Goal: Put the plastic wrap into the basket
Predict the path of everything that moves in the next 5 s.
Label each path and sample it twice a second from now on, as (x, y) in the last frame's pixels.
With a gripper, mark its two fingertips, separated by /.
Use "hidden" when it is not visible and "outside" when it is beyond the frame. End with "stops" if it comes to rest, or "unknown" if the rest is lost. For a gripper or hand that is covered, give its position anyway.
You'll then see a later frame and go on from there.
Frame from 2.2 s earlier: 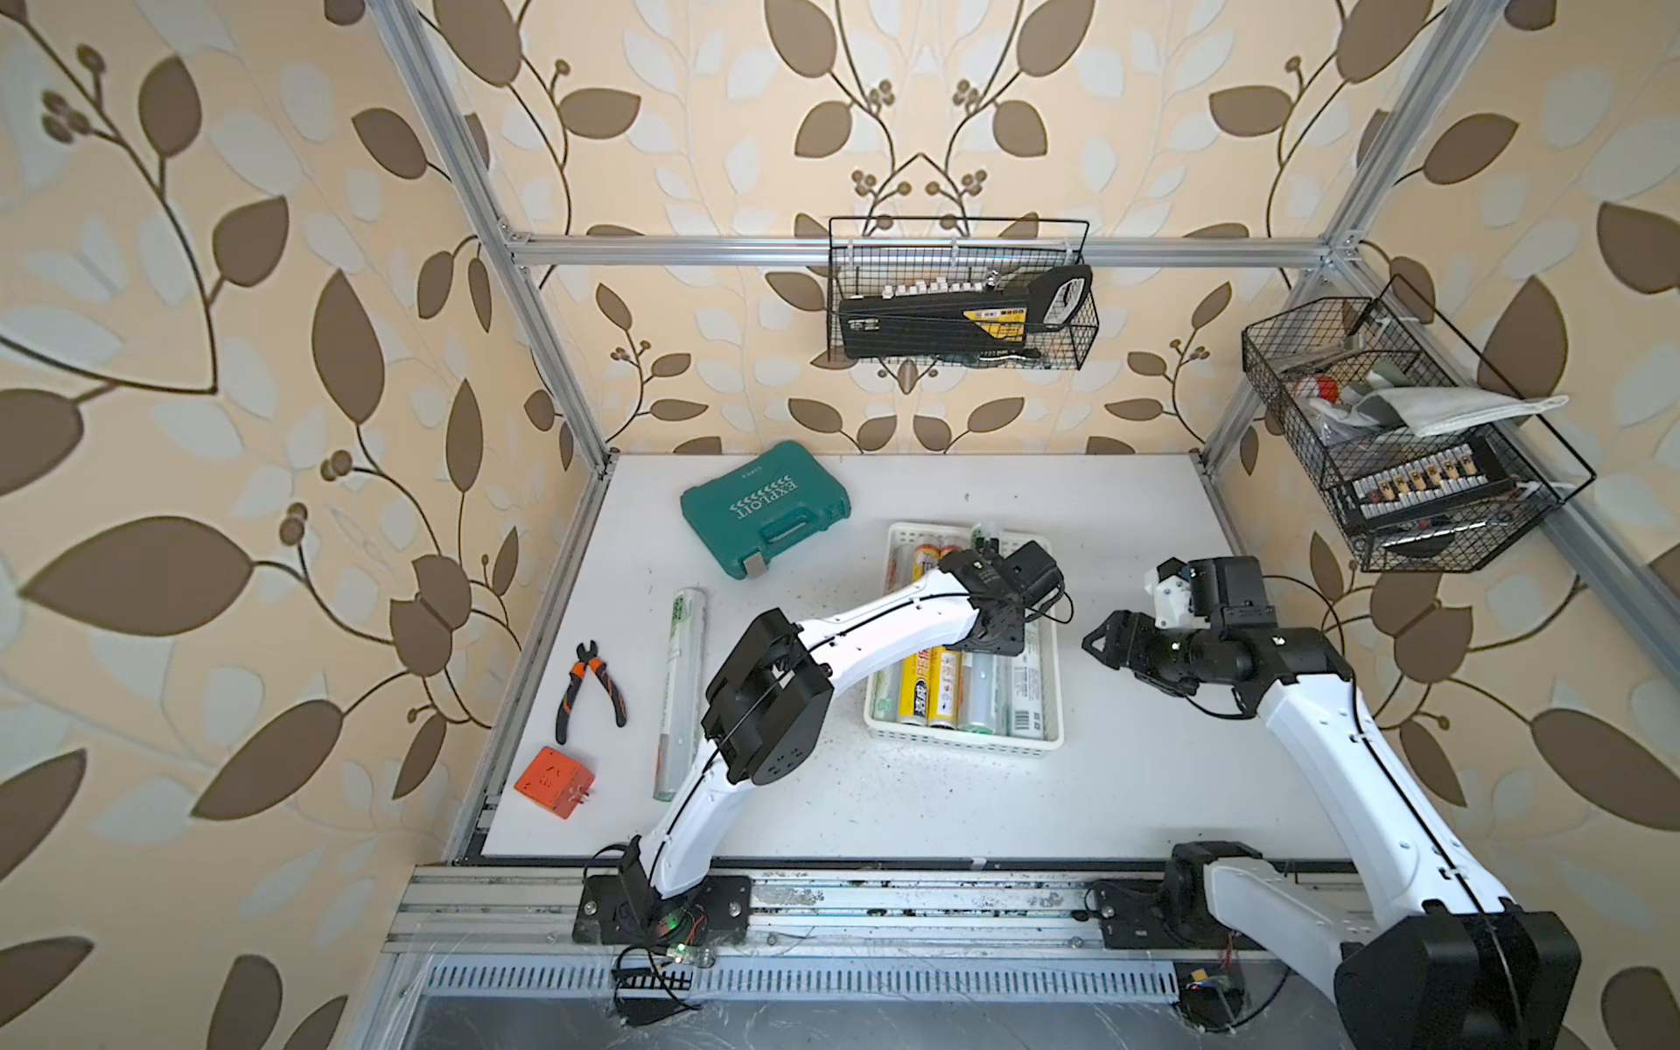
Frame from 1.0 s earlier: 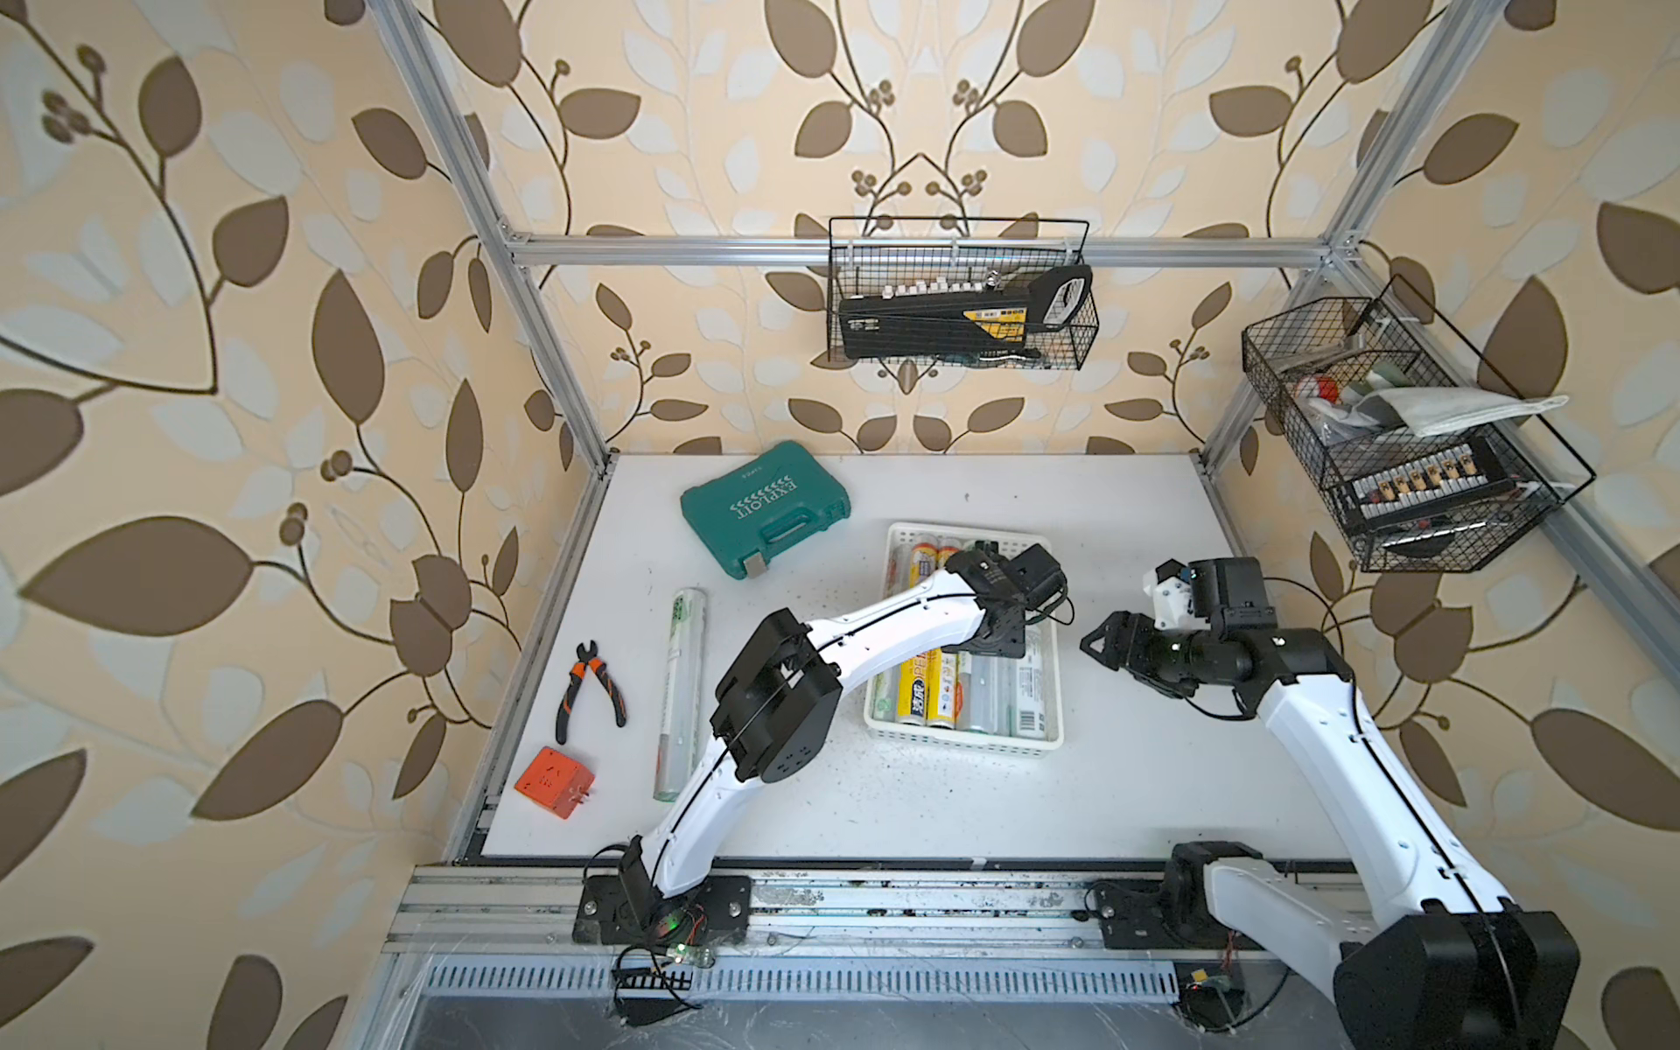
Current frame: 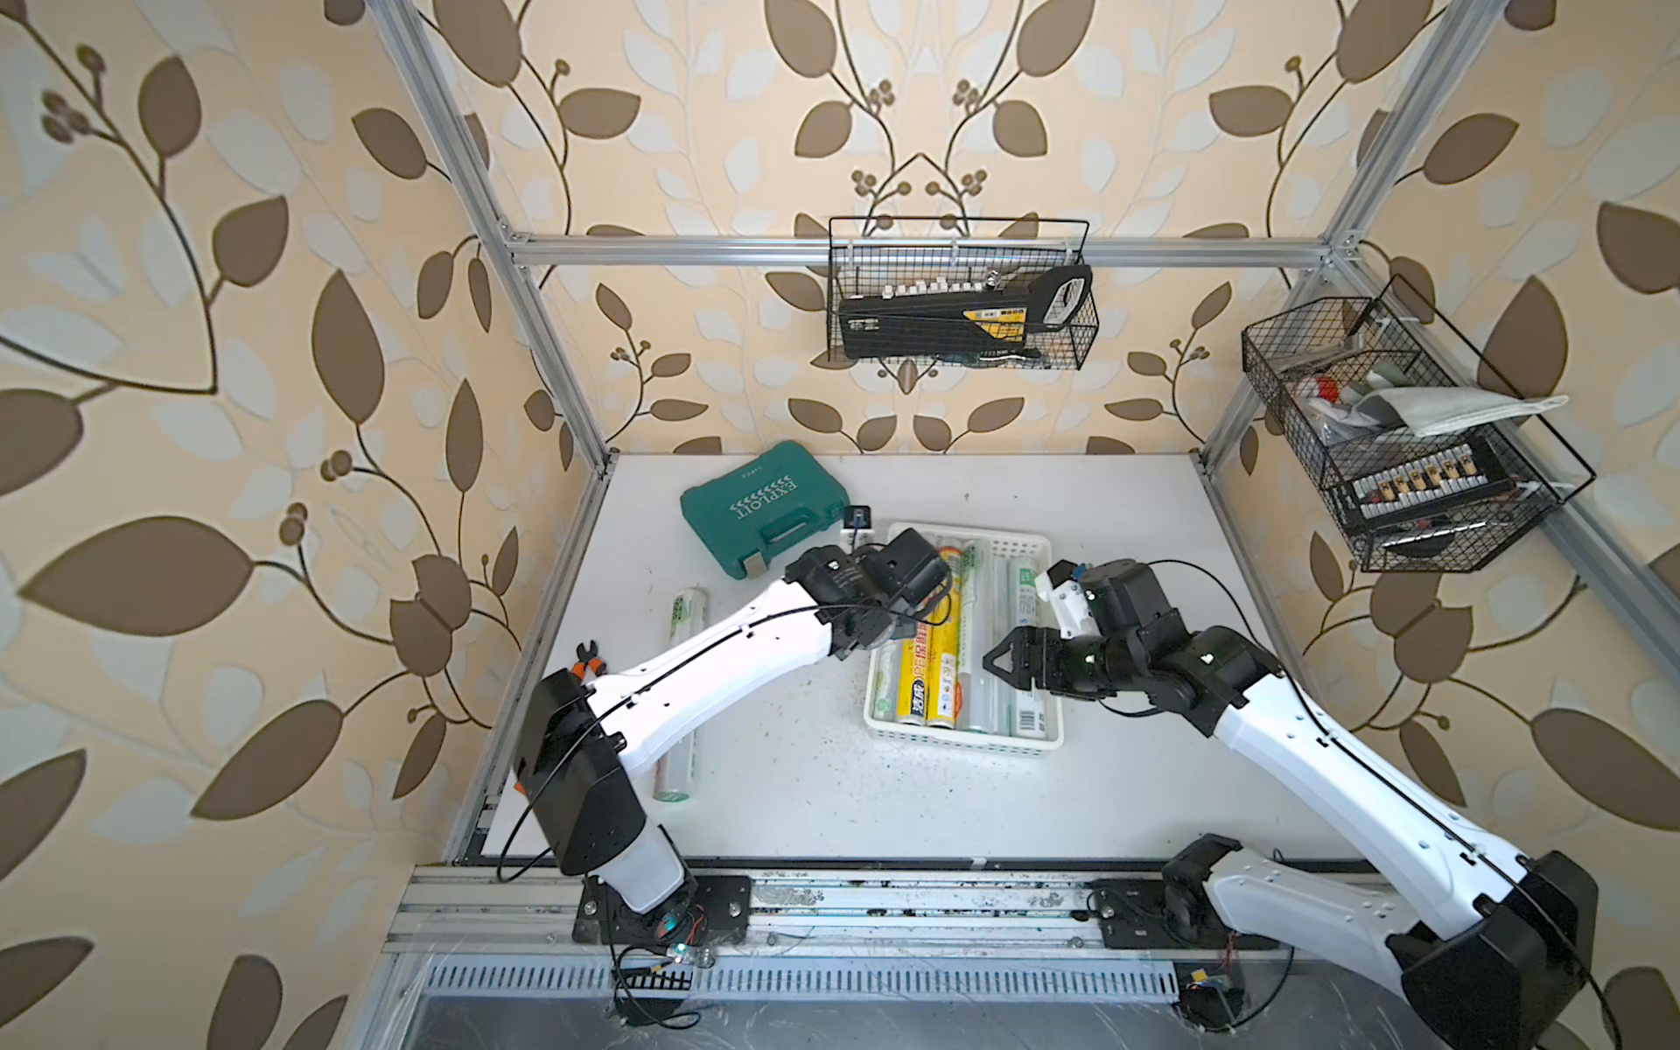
green and white plastic wrap roll: (682, 693) (682, 693) (682, 693) (682, 693) (693, 688) (709, 684) (725, 680) (774, 660) (844, 621) (938, 600) (1006, 605)
robot's left gripper: (813, 604)/(886, 603) (655, 668)/(722, 633) (632, 732)/(686, 679) (644, 740)/(696, 688) (676, 719)/(731, 680) (693, 702)/(741, 675) (708, 696)/(743, 679) (758, 677)/(791, 668) (818, 624)/(853, 617) (933, 594)/(970, 593) (991, 599)/(1027, 600)
robot's right gripper: (986, 662)/(1027, 671) (944, 671)/(987, 674) (944, 670)/(987, 673) (945, 671)/(989, 673) (948, 673)/(993, 674) (953, 676)/(998, 677) (963, 670)/(1009, 672) (999, 646)/(1044, 654) (1046, 641)/(1089, 657) (1074, 644)/(1116, 666) (1084, 647)/(1127, 669)

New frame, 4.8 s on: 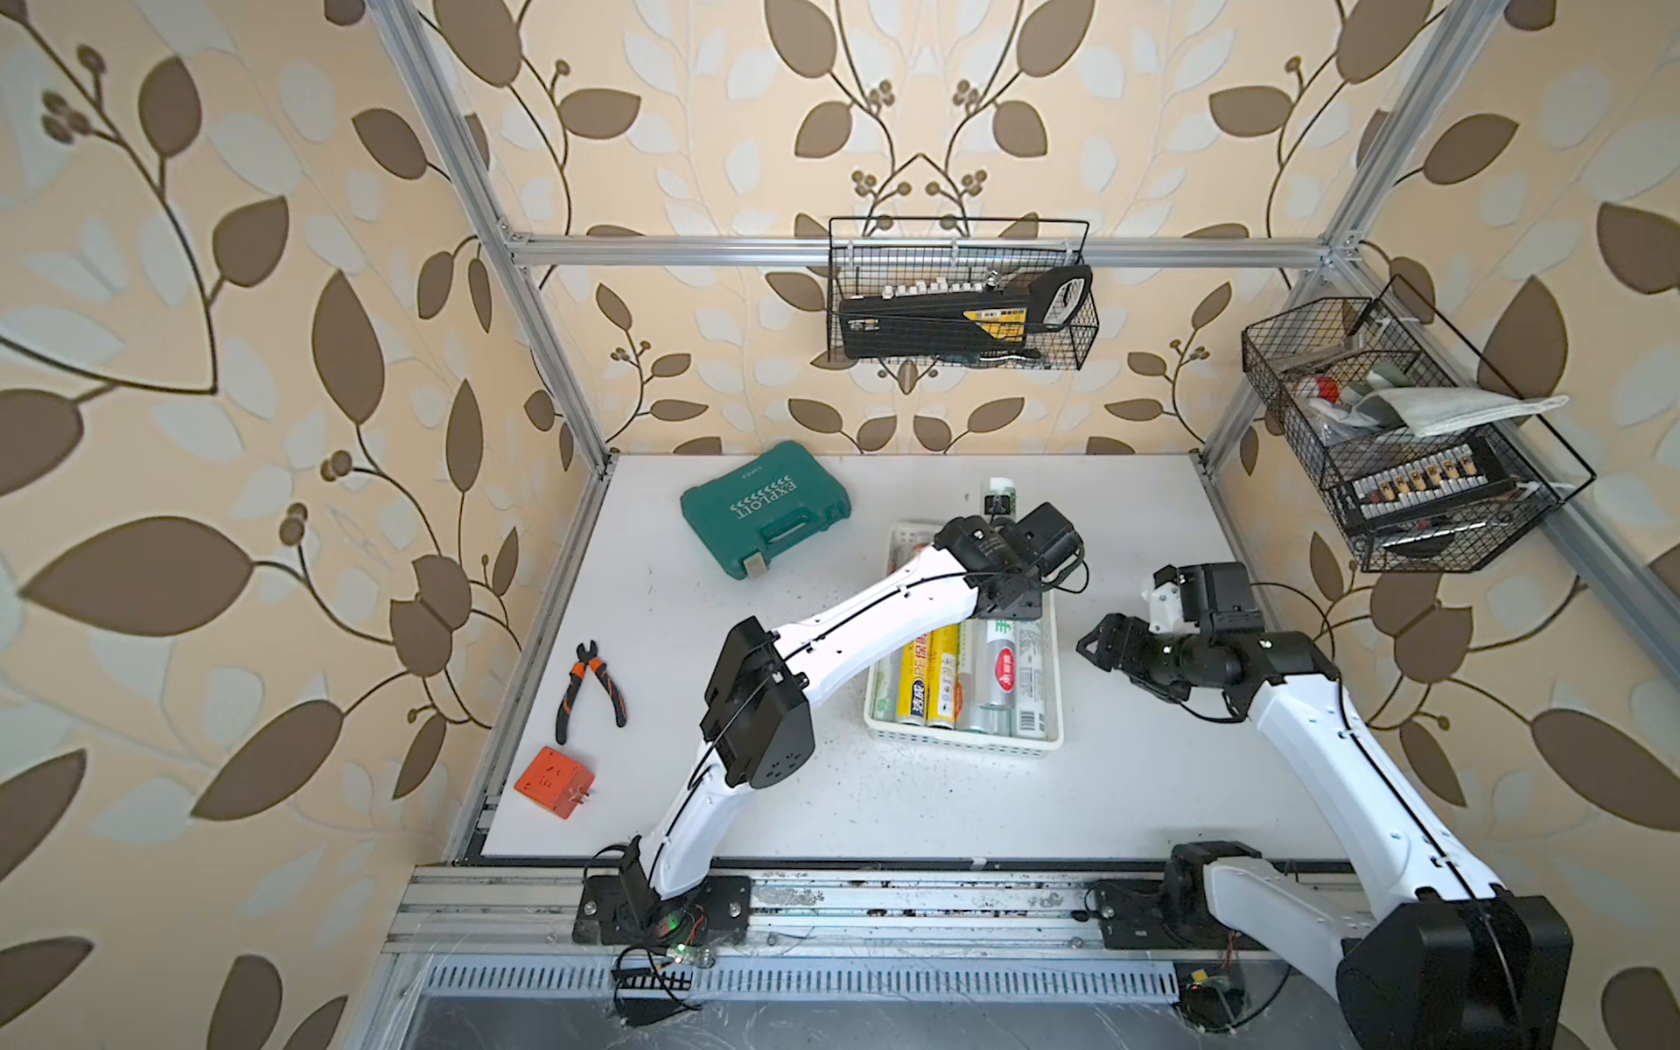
green and white plastic wrap roll: (1000, 598) (1016, 614) (1021, 627) stops
robot's left gripper: (978, 595)/(1015, 595) (995, 614)/(1031, 615) (1003, 631)/(1037, 632) (1005, 632)/(1040, 633) (1000, 629)/(1040, 630) (999, 626)/(1044, 628) (932, 568)/(1003, 579) (801, 548)/(872, 551) (644, 592)/(715, 568) (599, 646)/(667, 621) (604, 638)/(671, 613)
robot's right gripper: (1080, 647)/(1123, 669) (1087, 647)/(1129, 671) (1088, 647)/(1130, 670) (1088, 648)/(1131, 671) (1089, 648)/(1131, 671) (1089, 649)/(1131, 672) (1096, 641)/(1145, 663) (1103, 634)/(1161, 651) (1102, 601)/(1165, 611) (1095, 599)/(1159, 602) (1089, 596)/(1153, 596)

